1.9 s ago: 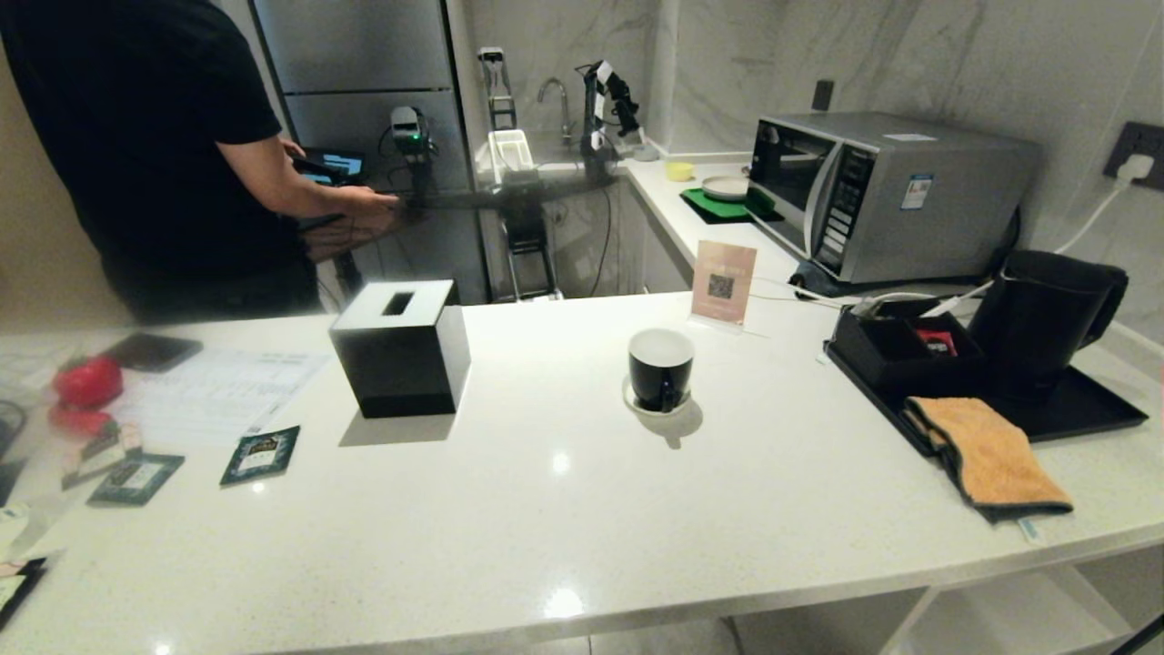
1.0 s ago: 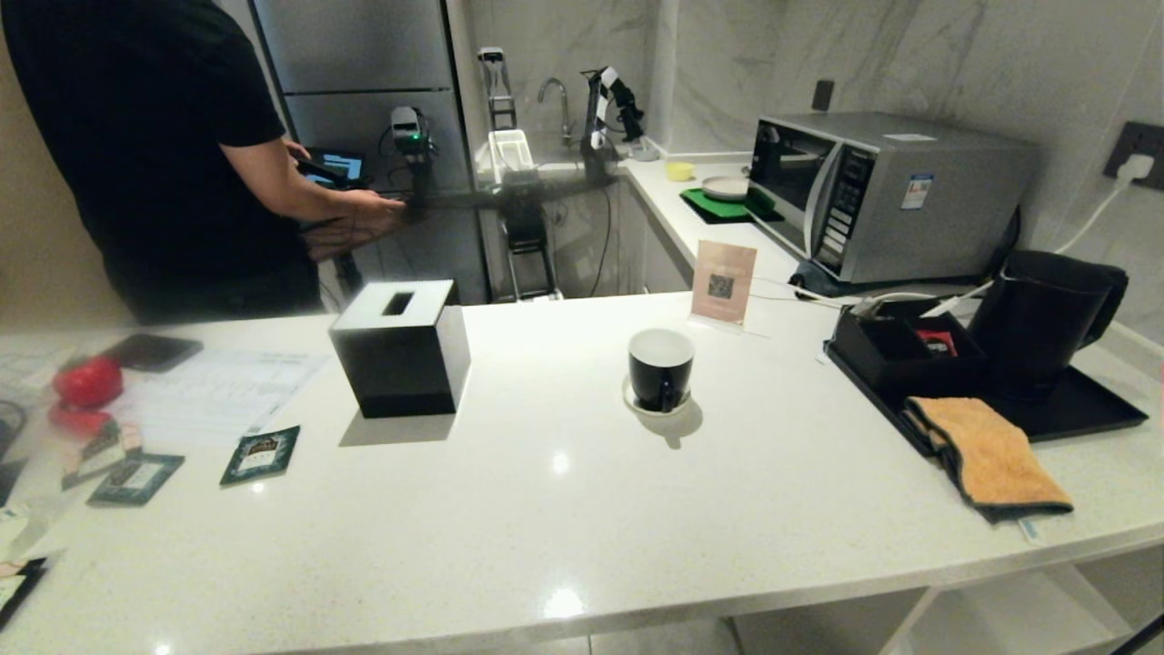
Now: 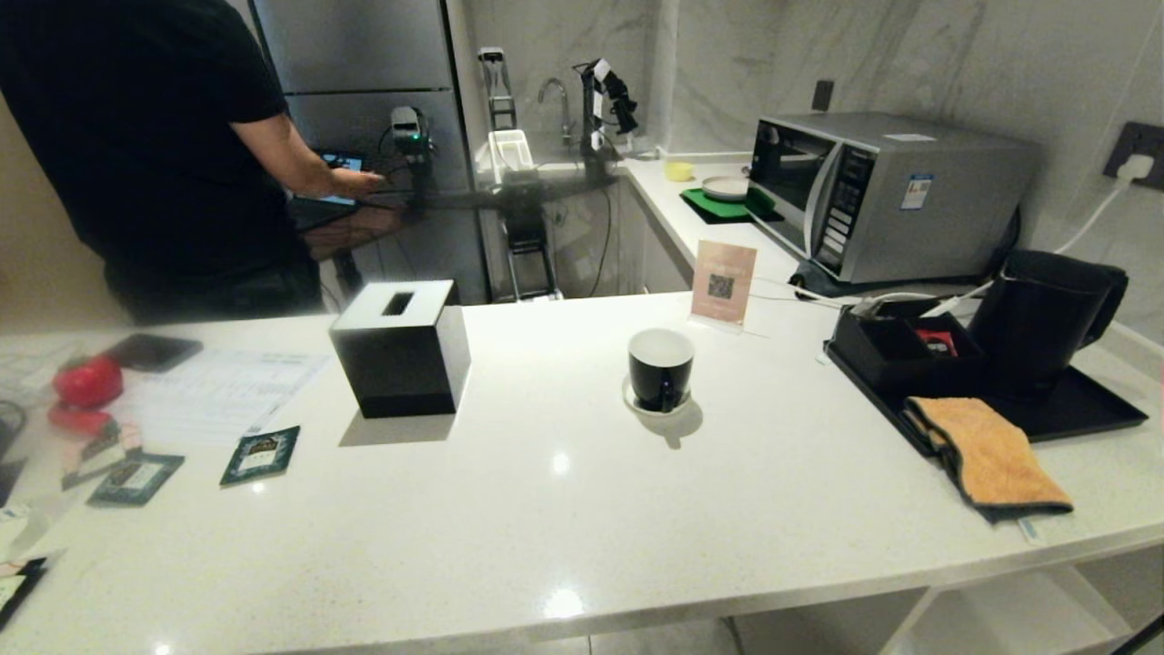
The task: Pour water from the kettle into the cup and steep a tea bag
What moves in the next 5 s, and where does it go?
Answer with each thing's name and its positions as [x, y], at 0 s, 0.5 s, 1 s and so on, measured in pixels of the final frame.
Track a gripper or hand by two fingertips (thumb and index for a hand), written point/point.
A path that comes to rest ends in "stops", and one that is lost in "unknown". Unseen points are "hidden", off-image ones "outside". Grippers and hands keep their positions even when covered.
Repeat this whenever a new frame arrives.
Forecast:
black electric kettle: [1044, 322] [1048, 326] [1002, 324] [936, 322] [920, 324] stops
black tray: [982, 384] [986, 388] [937, 388] [877, 389] [862, 389] stops
orange cloth: [986, 457] [989, 460] [929, 462] [854, 462] [837, 460] stops
human hand on the right: [375, 175]/[386, 182] [356, 154]/[361, 168] [316, 167]/[322, 184] [298, 171]/[303, 187] [302, 171]/[307, 187] [319, 174]/[323, 189] [312, 164]/[317, 178] [303, 152]/[309, 167] [296, 140]/[304, 154] [296, 127]/[304, 140] [295, 114]/[304, 126]
robot's right gripper: outside outside outside outside outside outside outside outside outside outside [1062, 358]/[1112, 364]

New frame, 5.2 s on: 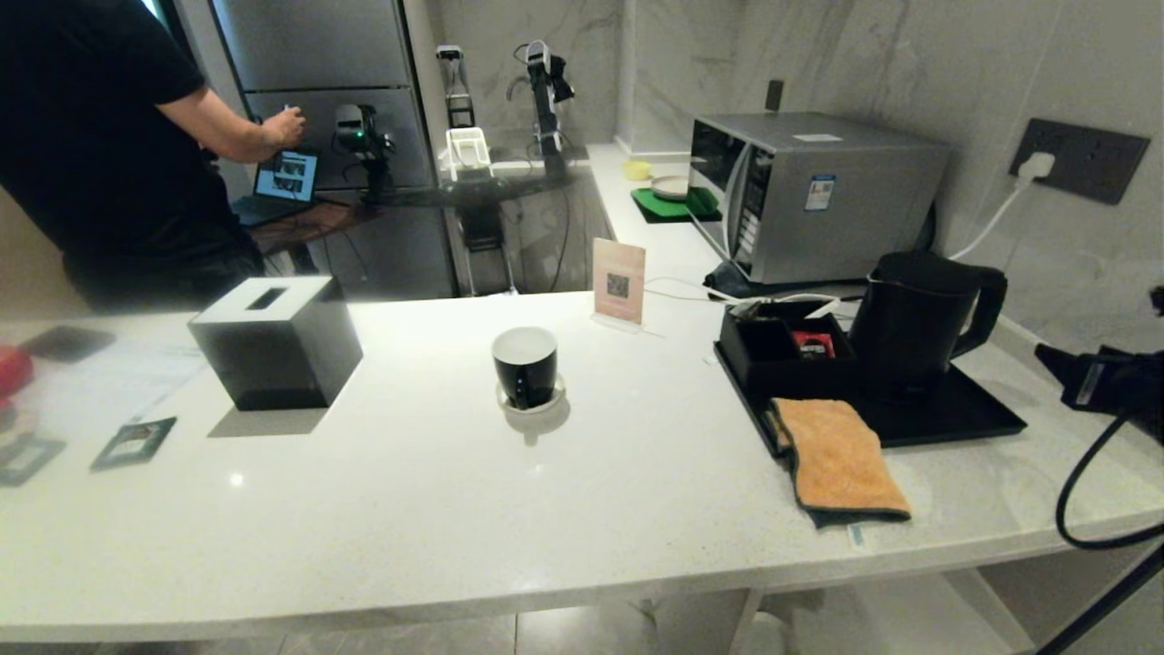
robot's right gripper: [1036, 349]/[1101, 356] [989, 309]/[1068, 313] [972, 315]/[1055, 319] [981, 312]/[1067, 317] [976, 296]/[1060, 301] [959, 288]/[1039, 291] [946, 294]/[1023, 298] [945, 284]/[1021, 287] [945, 279]/[1016, 282] [965, 280]/[989, 281] [973, 273]/[989, 274]

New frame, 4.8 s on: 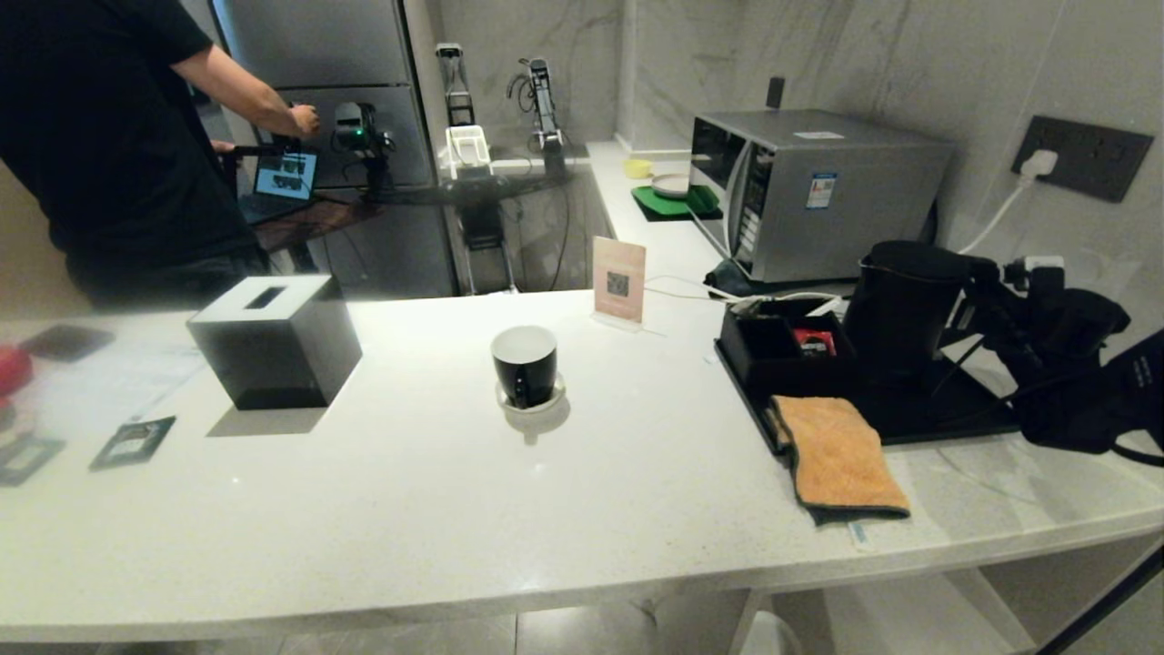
black electric kettle: [915, 311] [919, 308] [926, 309] [938, 309] [949, 314] [957, 326] [949, 333] [892, 345] [881, 352] [882, 351] [891, 371]
human hand on the right: [309, 106]/[318, 118] [313, 108]/[322, 120] [316, 111]/[324, 124] [312, 105]/[320, 118] [303, 110]/[312, 123] [287, 131]/[296, 143] [264, 153]/[273, 166] [250, 170]/[257, 186] [244, 179]/[252, 195] [249, 184]/[254, 202] [287, 247]/[291, 267]
robot's right gripper: [971, 278]/[986, 279] [979, 272]/[995, 272] [994, 274]/[1011, 275] [1008, 278]/[1026, 280] [1026, 274]/[1043, 276] [1035, 285]/[1053, 288] [1034, 286]/[1053, 288] [974, 290]/[993, 291] [962, 292]/[980, 293] [967, 292]/[985, 293] [975, 309]/[994, 310]

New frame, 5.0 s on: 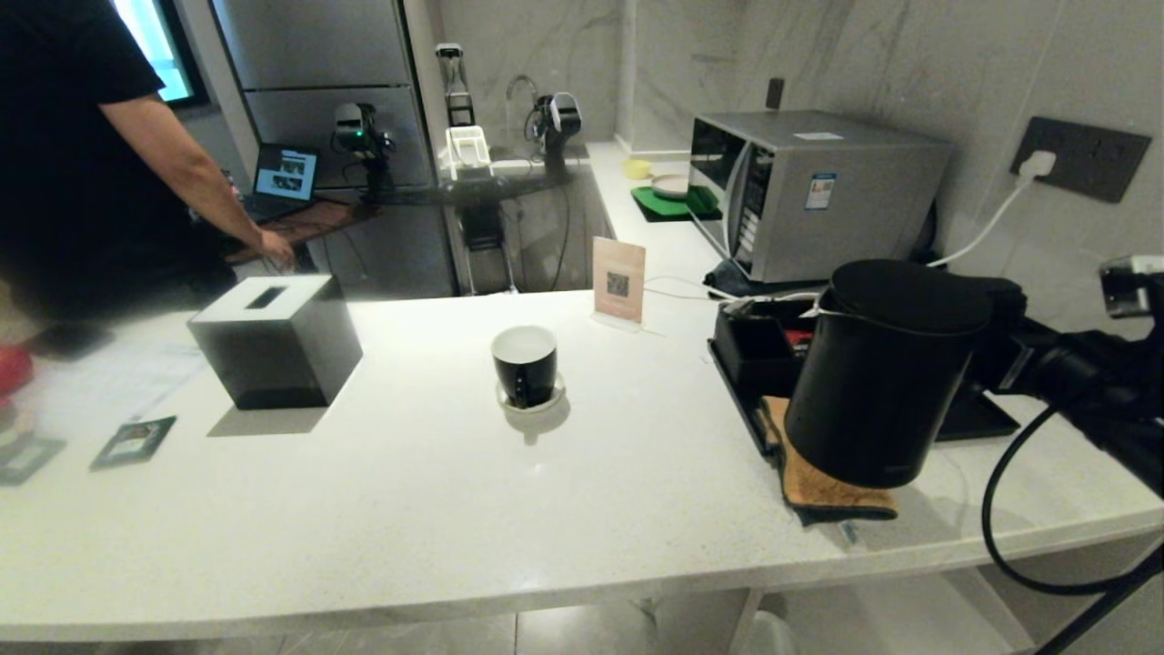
black electric kettle: [891, 371] [891, 373] [890, 373] [890, 373] [882, 378] [885, 380] [888, 374] [874, 362] [862, 359] [838, 342] [833, 332]
black tray: [855, 388] [855, 388] [893, 387] [934, 386] [986, 384] stops
orange cloth: [826, 458] [826, 458] [875, 459] [928, 460] [991, 460] [989, 456] stops
human hand on the right: [287, 247]/[291, 267] [236, 285]/[230, 302] [269, 289]/[261, 308] [307, 291]/[298, 312] [344, 294]/[335, 313] [349, 295]/[342, 313] [334, 300]/[326, 315] [341, 291]/[333, 310] [336, 241]/[330, 261] [315, 199]/[313, 217] [307, 168]/[309, 185]
robot's right gripper: [975, 309]/[994, 310] [979, 310]/[998, 311] [979, 308]/[997, 309] [977, 311]/[996, 312] [975, 314]/[994, 315] [973, 315]/[992, 316] [972, 316]/[991, 317] [958, 299]/[977, 300] [941, 300]/[959, 301] [918, 286]/[936, 286] [907, 276]/[925, 276]

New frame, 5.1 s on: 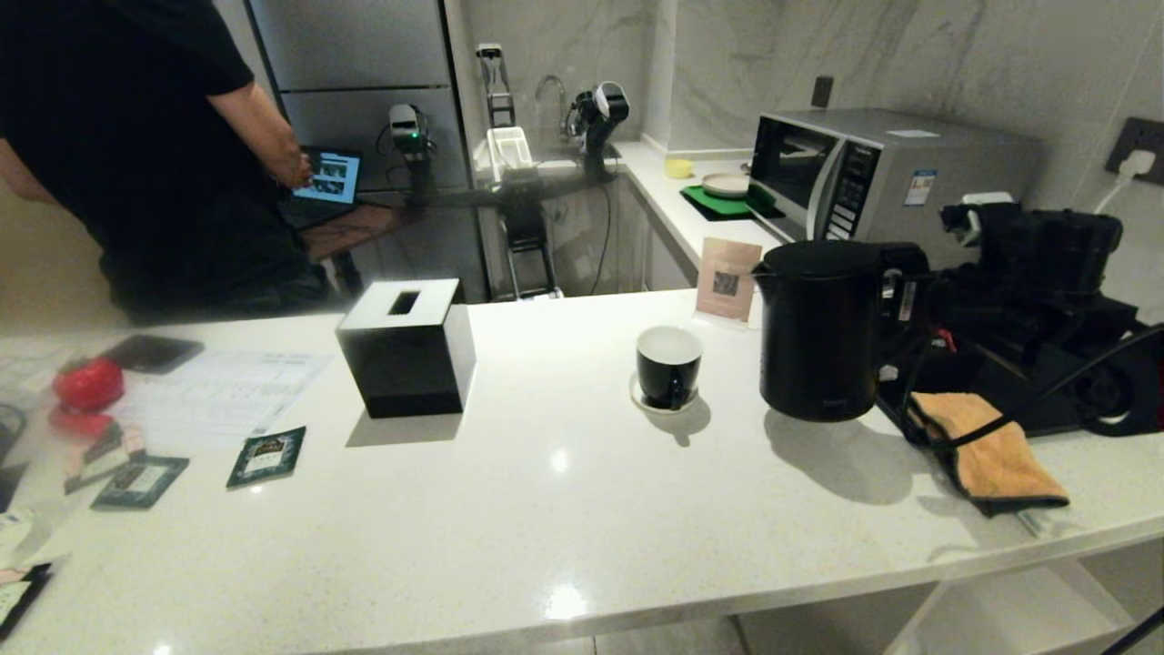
black electric kettle: [833, 329] [822, 321] [810, 314] [800, 310] [795, 313] [790, 312] [786, 312] [782, 313] [776, 315] stops
human hand on the right: [306, 160]/[309, 176] [324, 148]/[330, 163] [341, 140]/[349, 154] [358, 138]/[367, 150] [373, 147]/[382, 158] [380, 144]/[387, 155] [382, 141]/[389, 153] [384, 139]/[391, 152] [391, 153]/[395, 166] [395, 166]/[397, 180] [400, 171]/[400, 187]
robot's right gripper: [904, 271]/[922, 271] [883, 260]/[901, 259] [869, 259]/[887, 257] [866, 244]/[884, 241] [857, 247]/[874, 243] [847, 248]/[864, 243] [840, 252]/[856, 245] [832, 243]/[848, 236] [824, 241]/[840, 233] [817, 241]/[832, 232] [813, 241]/[827, 231]

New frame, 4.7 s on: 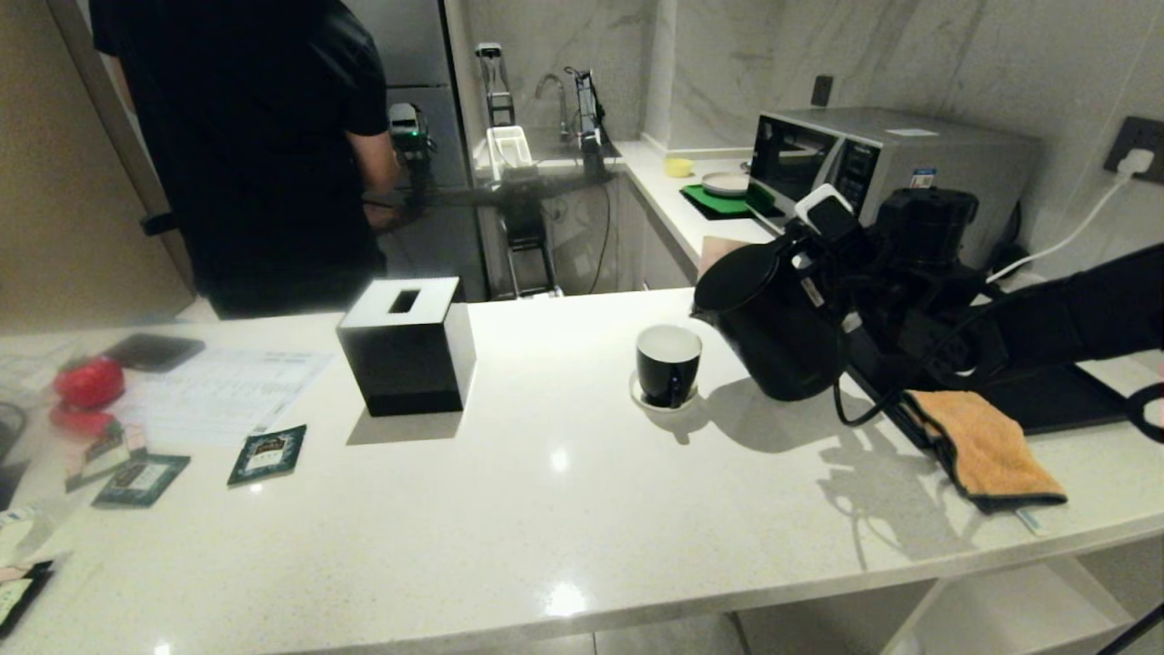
black electric kettle: [775, 315] [771, 313] [767, 311] [760, 308] [758, 309] [758, 308] [757, 307] stops
human hand on the right: [398, 167]/[400, 182] [400, 172]/[400, 189] [403, 176]/[401, 194] [411, 170]/[407, 188] [416, 164]/[414, 182] [413, 162]/[411, 180] [410, 161]/[408, 179] [399, 158]/[397, 177] [382, 147]/[381, 166] [378, 134]/[380, 151] [383, 128]/[387, 146]
robot's right gripper: [816, 241]/[831, 232] [811, 240]/[825, 231] [804, 238]/[818, 228] [798, 233]/[811, 222] [792, 234]/[805, 222] [786, 226]/[799, 215] [784, 228]/[796, 216] [784, 224]/[796, 212] [785, 222]/[797, 210] stops

